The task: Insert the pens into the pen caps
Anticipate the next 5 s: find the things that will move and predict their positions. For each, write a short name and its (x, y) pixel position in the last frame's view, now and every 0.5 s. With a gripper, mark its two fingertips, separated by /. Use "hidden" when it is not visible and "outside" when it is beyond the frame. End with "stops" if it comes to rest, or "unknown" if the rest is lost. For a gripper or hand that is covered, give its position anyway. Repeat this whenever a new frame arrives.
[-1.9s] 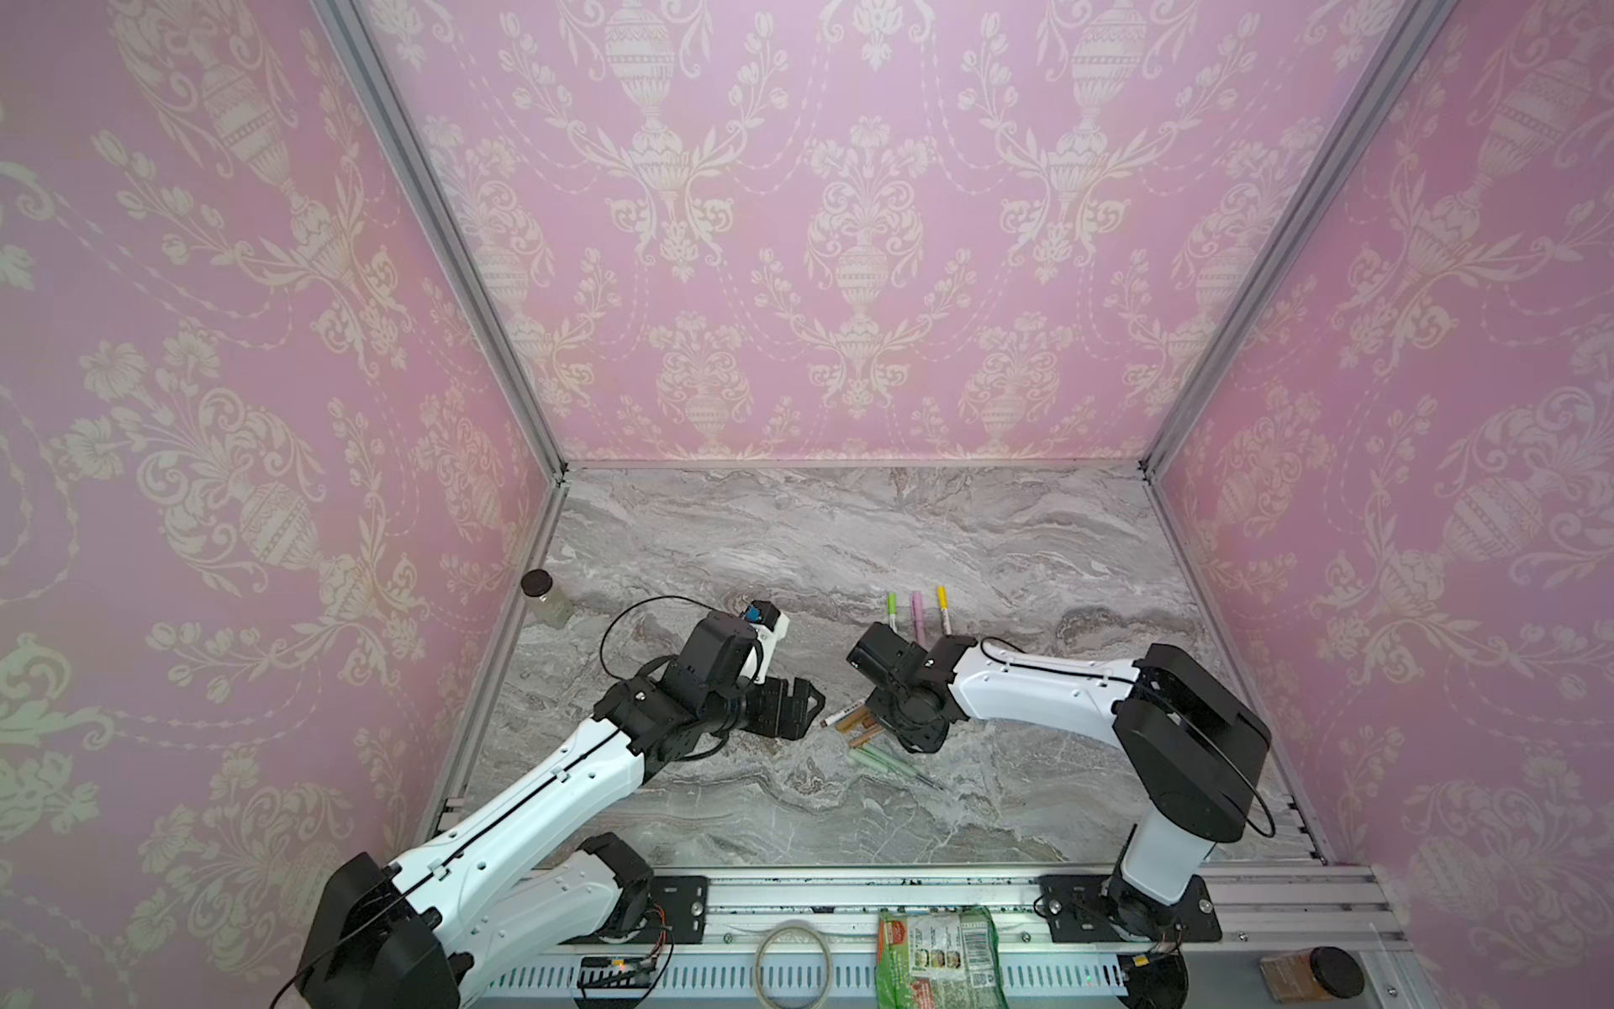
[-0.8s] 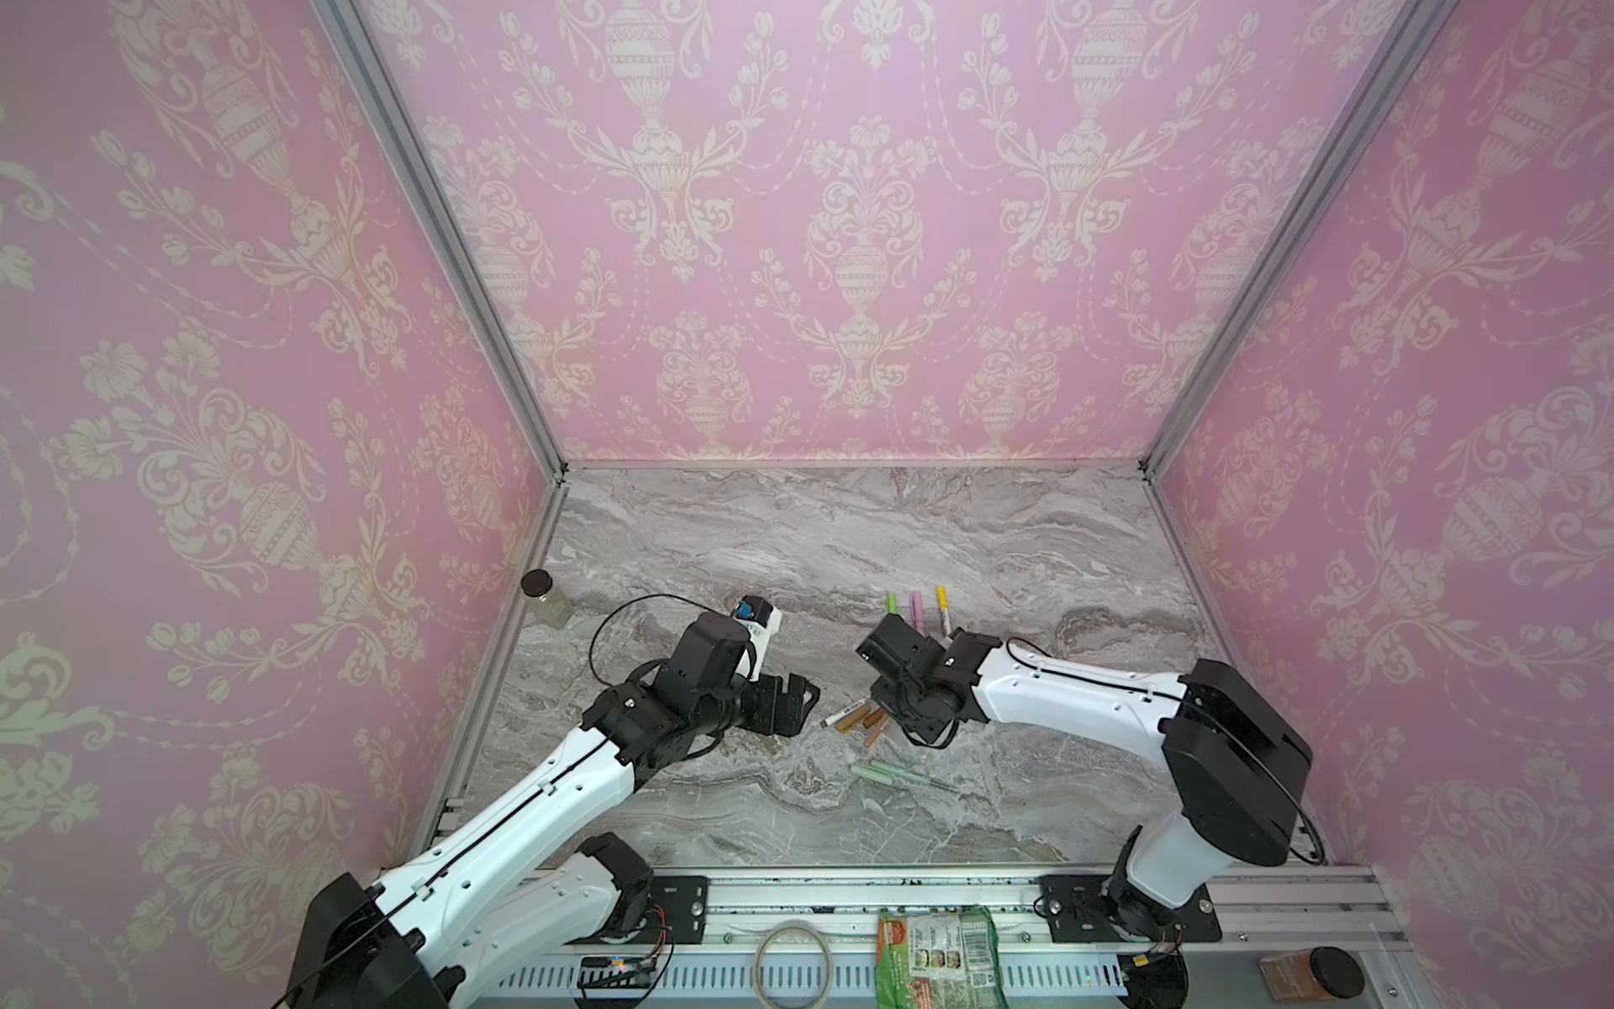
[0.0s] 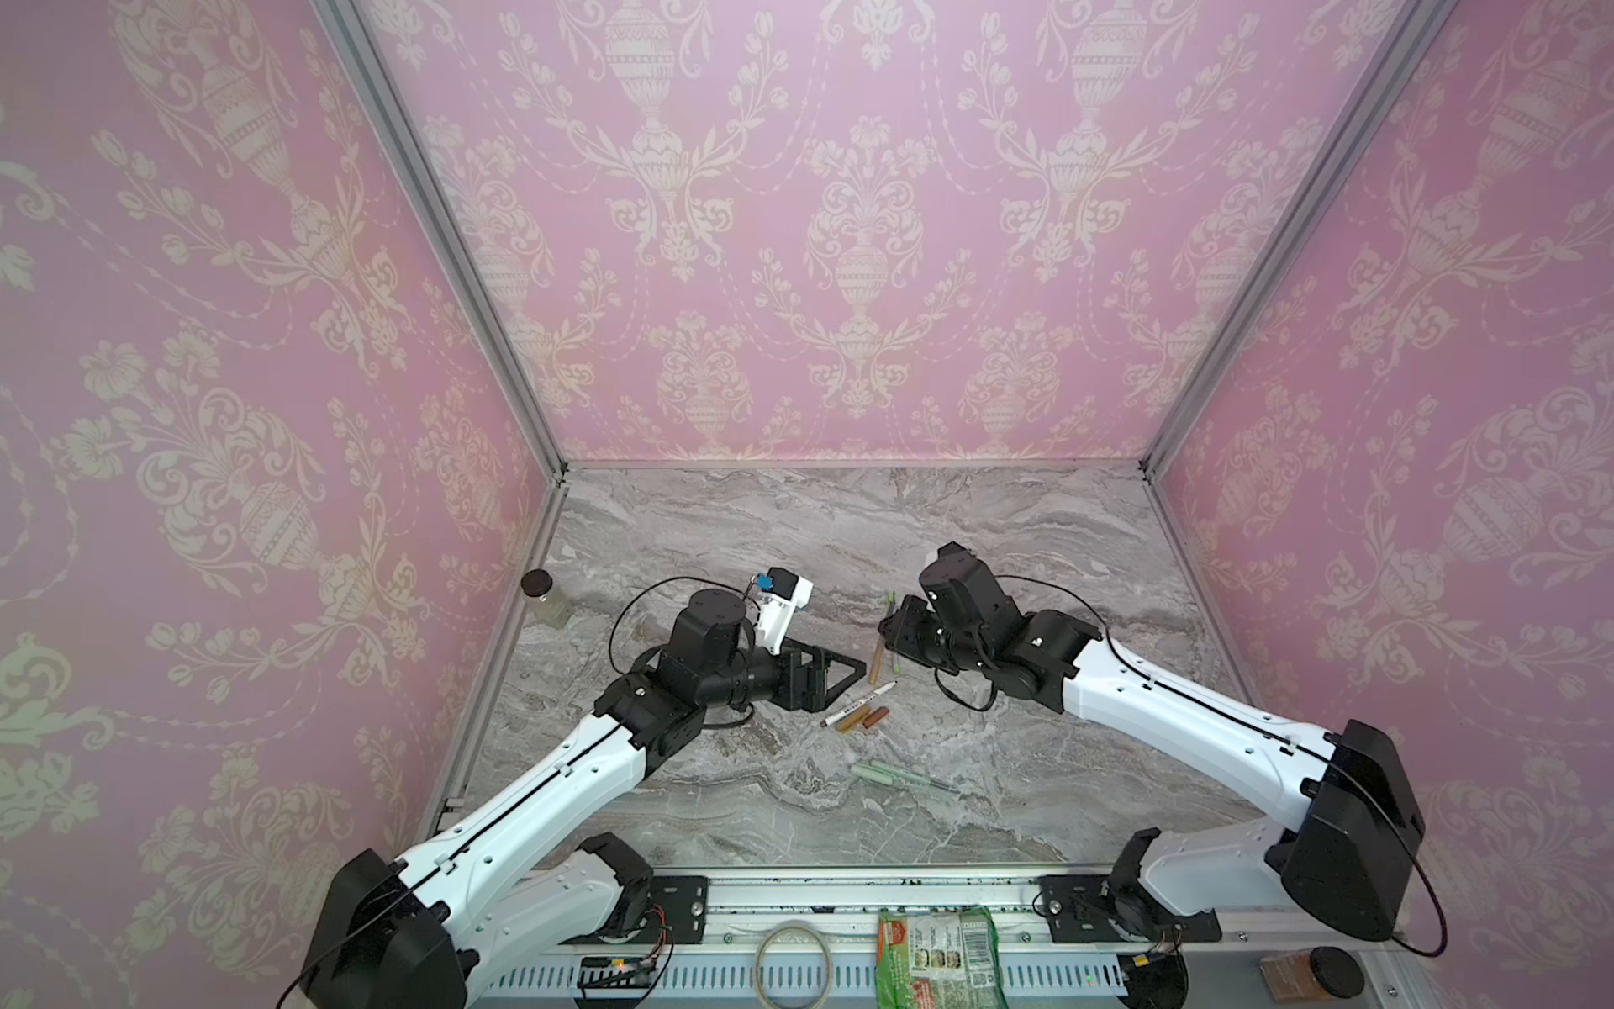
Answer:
tan pen: (880, 651) (860, 627) (852, 618) (851, 616) (807, 618) (759, 623) (751, 626) stops
robot's left gripper: (825, 658)/(864, 670) (847, 660)/(874, 664) (861, 644)/(871, 645) (861, 642)/(865, 642) (810, 628)/(815, 628) (767, 646)/(773, 645) (762, 647)/(768, 647) stops
robot's right gripper: (882, 626)/(886, 628) (853, 614)/(857, 615) (848, 613)/(852, 614) (852, 611)/(856, 612) (862, 632)/(883, 630) (861, 696)/(893, 677) (847, 718)/(881, 697) (835, 720)/(869, 699) (821, 729)/(852, 707) (829, 741)/(852, 719) (832, 743)/(845, 731)

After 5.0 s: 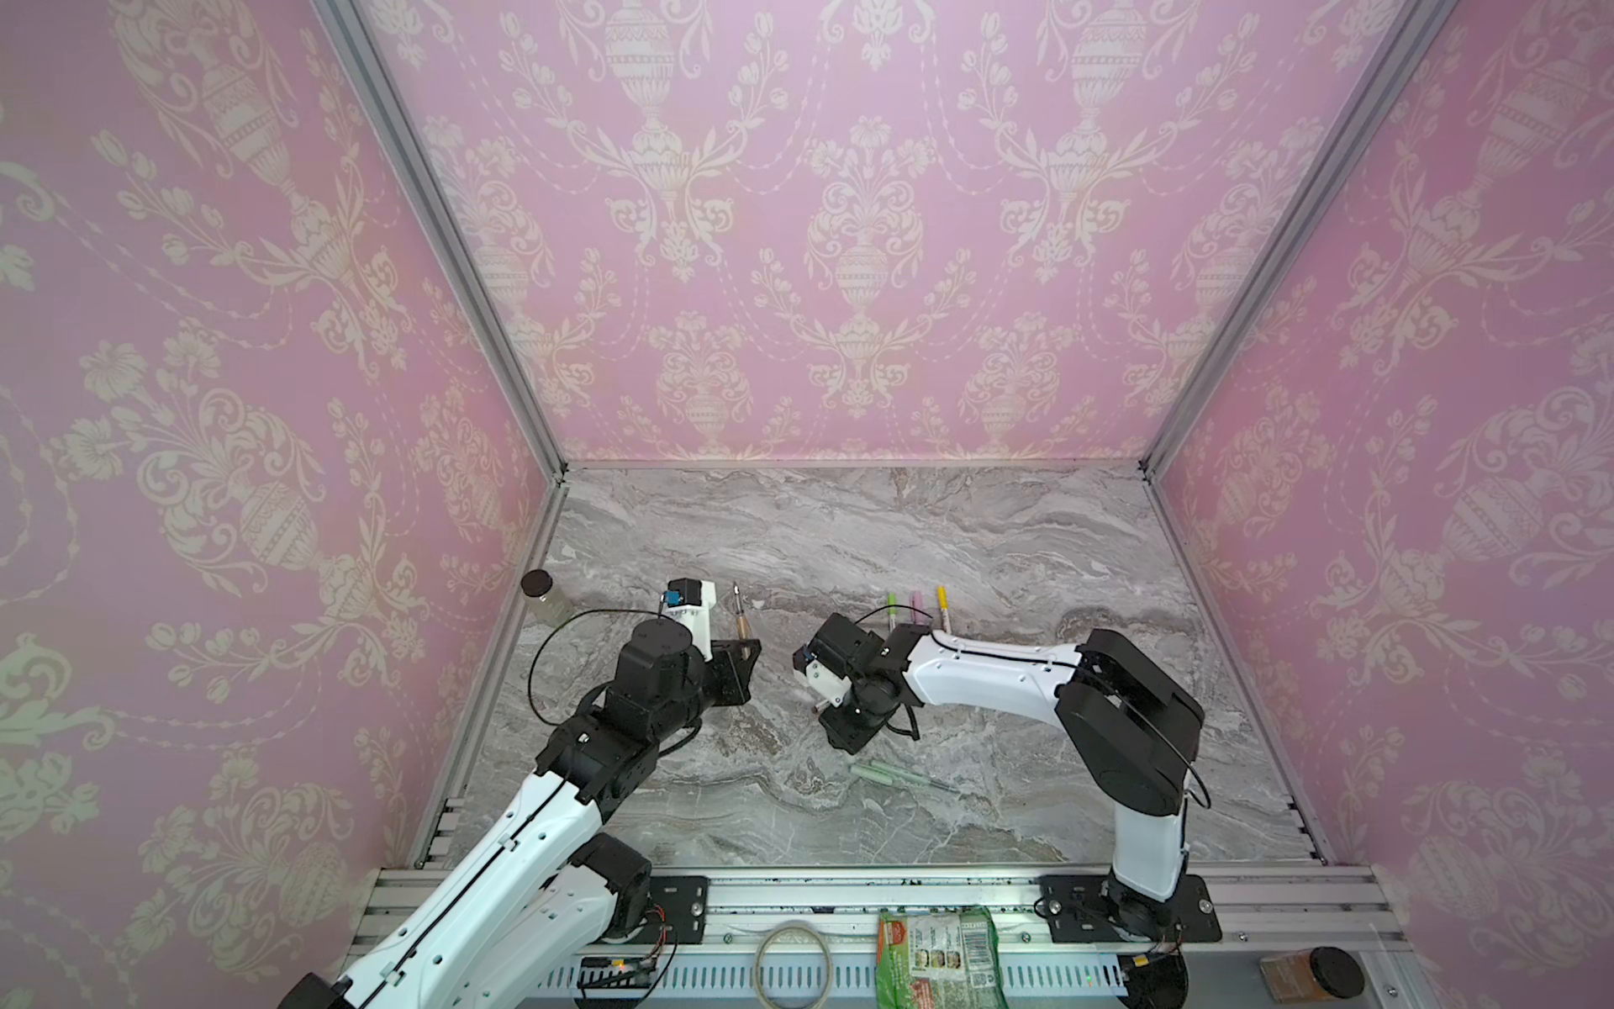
tan pen: (741, 626) (740, 626) (739, 626) (739, 626) (783, 628) (810, 631) (828, 636) (840, 638) stops
robot's left gripper: (752, 647)/(759, 646) (751, 647)/(758, 646) (750, 646)/(756, 646) (749, 647)/(755, 646) (785, 649)/(790, 650) (836, 667)/(841, 669) stops
robot's right gripper: (832, 743)/(845, 731) (831, 738)/(836, 732) (823, 735)/(830, 728) (826, 729)/(831, 724) (856, 599)/(862, 599) (881, 543)/(885, 546) (850, 559)/(854, 562) stops

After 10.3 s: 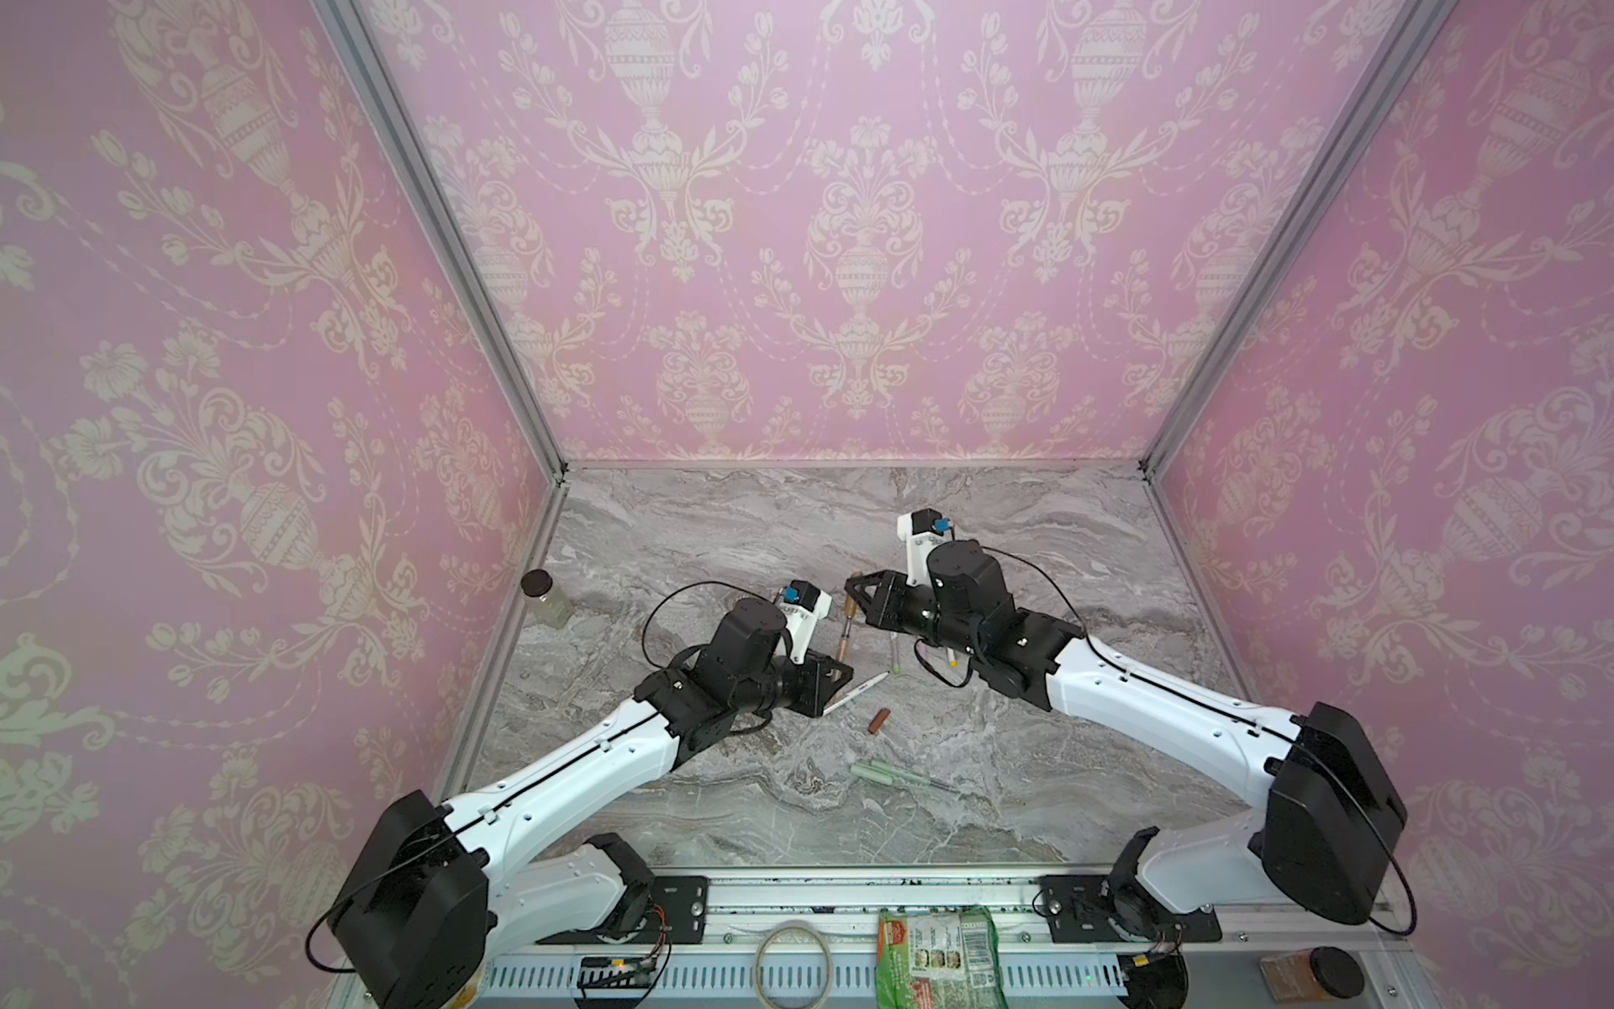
tan pen: (842, 643) (839, 640) (833, 632) (828, 622) (825, 613) (816, 589) (820, 593) (835, 593) (840, 590) (868, 631) (857, 634)
orange-brown pen cap: (850, 605) (845, 614) (838, 613) (833, 604) (830, 593) (816, 556) (820, 560) (837, 563) (840, 557) hidden hidden
robot's left gripper: (844, 670)/(850, 671) (840, 661)/(846, 663) (833, 656)/(838, 657) (822, 641)/(828, 643) (824, 626)/(830, 628) (817, 610)/(822, 610) (827, 618)/(833, 619) (842, 621)/(847, 621) (835, 619)/(849, 620) (792, 626)/(834, 637) (790, 630)/(832, 641)
robot's right gripper: (847, 587)/(852, 588) (840, 599)/(844, 600) (831, 599)/(835, 600) (823, 596)/(828, 597) (831, 578)/(836, 580) (840, 577)/(860, 582) (823, 603)/(842, 605) (823, 598)/(835, 600) (830, 593)/(834, 594) (863, 619)/(868, 620) (850, 623)/(855, 623)

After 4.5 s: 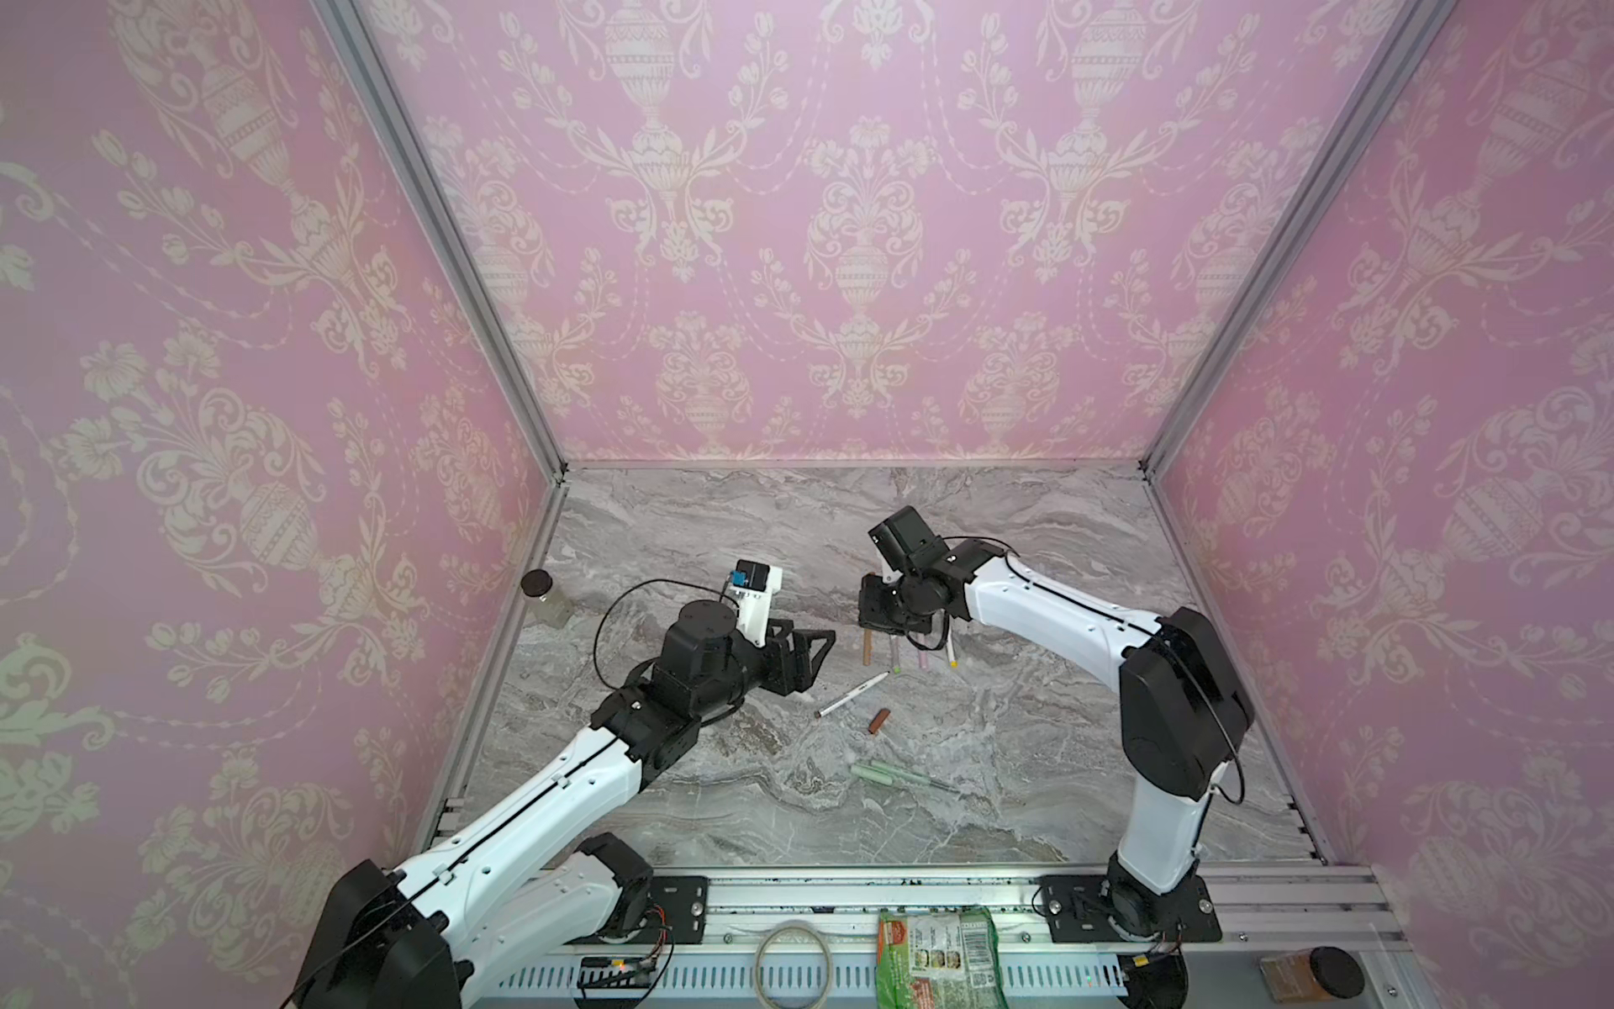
robot's left gripper: (792, 626)/(834, 637) (790, 630)/(832, 641) (790, 630)/(832, 641) (791, 632)/(833, 642) (790, 632)/(833, 643) (788, 633)/(831, 644) (785, 629)/(828, 641) (782, 627)/(826, 638) (776, 629)/(821, 641) (771, 636)/(817, 646) (799, 663)/(842, 675)
robot's right gripper: (863, 619)/(868, 620) (850, 623)/(855, 623) (853, 627)/(857, 627) (860, 627)/(865, 627) (857, 633)/(870, 634) (855, 627)/(872, 628) (856, 635)/(873, 635) (857, 636)/(865, 636) (858, 634)/(868, 635) (845, 604)/(866, 607) (927, 608)/(951, 616)

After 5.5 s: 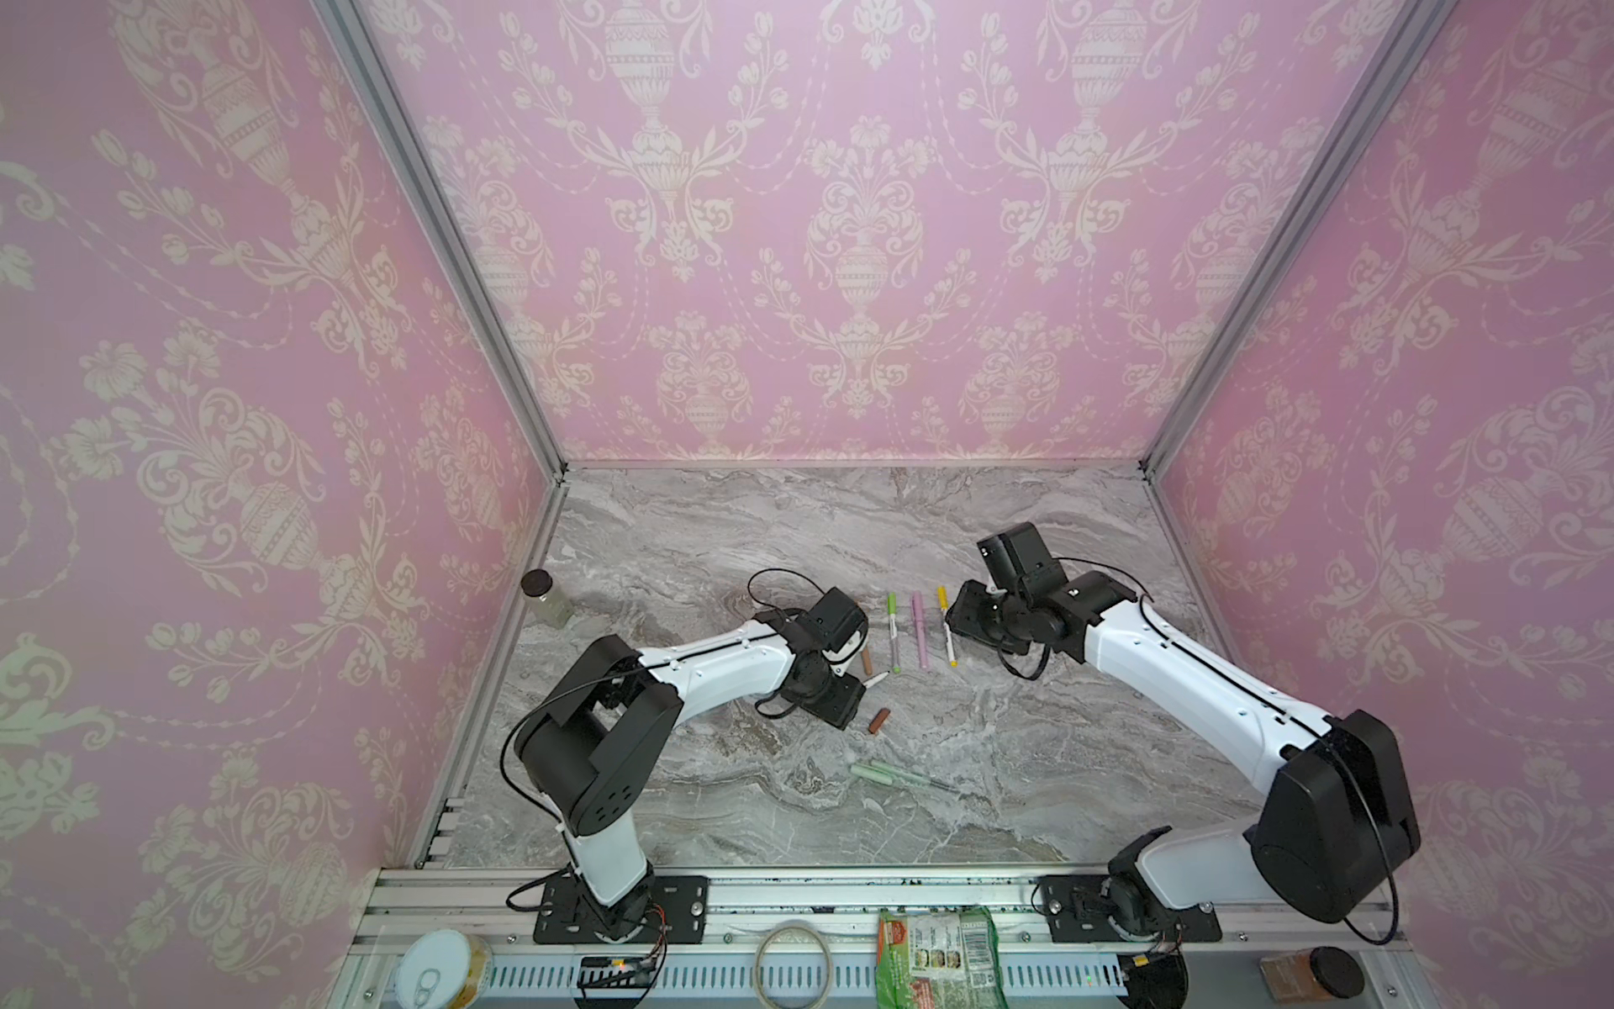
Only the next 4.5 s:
white pen: (852, 694) (852, 694) (852, 694) (857, 691) (876, 673) (893, 654) (897, 630) (900, 622) (889, 617) (878, 613)
robot's left gripper: (818, 698)/(852, 716) (826, 699)/(847, 714) (835, 705)/(845, 713) (840, 711)/(845, 715) (844, 706)/(848, 711) (876, 677)/(881, 681) (894, 651)/(899, 653) (893, 651)/(899, 653) (888, 651)/(895, 653) (873, 647)/(879, 649)
robot's right gripper: (949, 616)/(973, 626) (950, 616)/(973, 626) (951, 620)/(975, 630) (953, 619)/(976, 630) (952, 602)/(977, 614) (930, 592)/(952, 610) (893, 618)/(913, 633) (887, 627)/(890, 629) (875, 624)/(878, 626) (873, 616)/(889, 626)

